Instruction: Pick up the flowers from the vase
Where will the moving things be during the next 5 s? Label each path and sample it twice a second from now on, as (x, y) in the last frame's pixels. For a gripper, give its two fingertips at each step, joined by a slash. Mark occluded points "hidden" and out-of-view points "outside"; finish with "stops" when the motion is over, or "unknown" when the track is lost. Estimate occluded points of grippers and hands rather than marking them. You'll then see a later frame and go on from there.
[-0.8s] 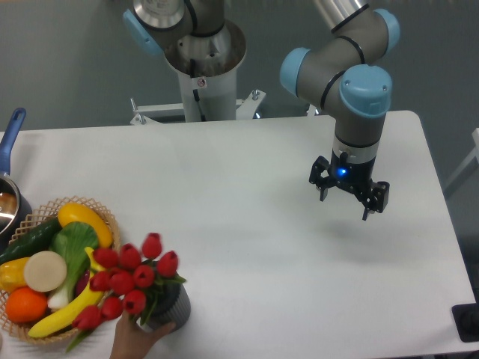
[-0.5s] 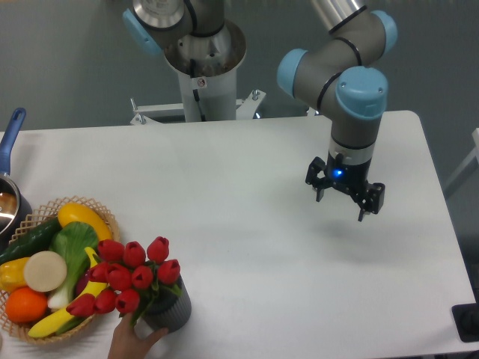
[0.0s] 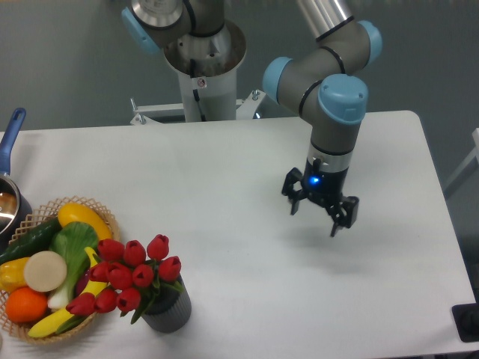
red tulip bouquet: (135, 281) (135, 281) (135, 281) (135, 281) (135, 281) (135, 280) (136, 277) (139, 273) (136, 266) (128, 248) (138, 226)
gripper: (334, 231)/(297, 212) (279, 257)/(243, 230) (230, 267)/(197, 233) (185, 279)/(158, 238) (167, 302)/(142, 258) (150, 307)/(128, 262) (133, 288)/(133, 288) (142, 287)/(142, 287) (132, 278)/(132, 278) (118, 266)/(118, 266) (122, 243)/(122, 243)

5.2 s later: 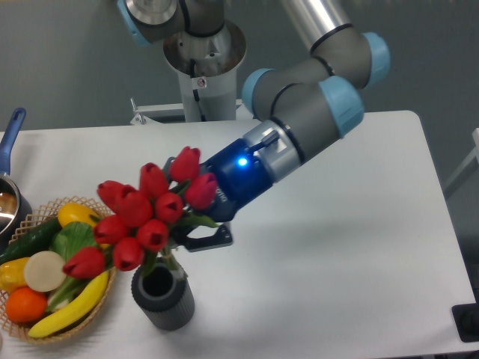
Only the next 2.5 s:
red tulip bouquet: (150, 218) (228, 208) (341, 196) (372, 216) (358, 230) (335, 236)
gripper: (140, 242)/(140, 242) (200, 237)/(200, 237) (315, 216)/(315, 216) (363, 243)/(363, 243) (357, 240)/(357, 240) (336, 230)/(332, 229)

